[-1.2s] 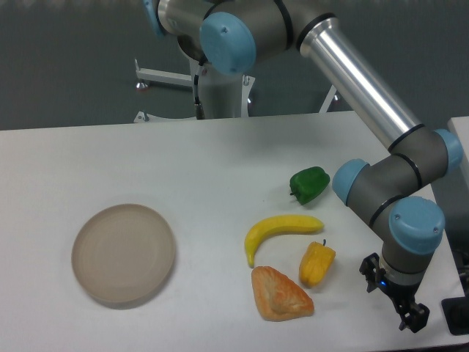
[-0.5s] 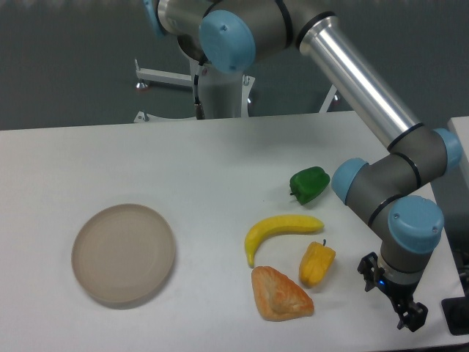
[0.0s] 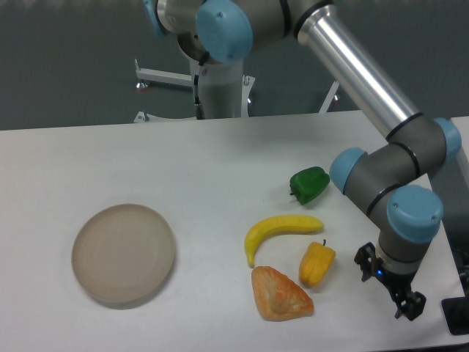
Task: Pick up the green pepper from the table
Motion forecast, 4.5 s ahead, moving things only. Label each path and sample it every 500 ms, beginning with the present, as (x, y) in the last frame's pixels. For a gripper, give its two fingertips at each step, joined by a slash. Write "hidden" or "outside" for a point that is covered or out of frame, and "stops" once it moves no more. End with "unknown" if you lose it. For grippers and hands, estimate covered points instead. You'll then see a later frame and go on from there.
green pepper: (309, 185) (309, 185) (309, 185) (309, 185) (309, 185) (308, 185) (308, 186) (313, 187) (330, 195) (353, 211)
black robot gripper: (363, 279)/(397, 317) (366, 230)/(401, 263) (343, 194)/(374, 227) (320, 158)/(347, 191) (312, 161)/(339, 193) (304, 163)/(331, 194) (296, 165)/(323, 195) (305, 171)/(328, 195) (324, 181)/(345, 203) (346, 194)/(369, 219)

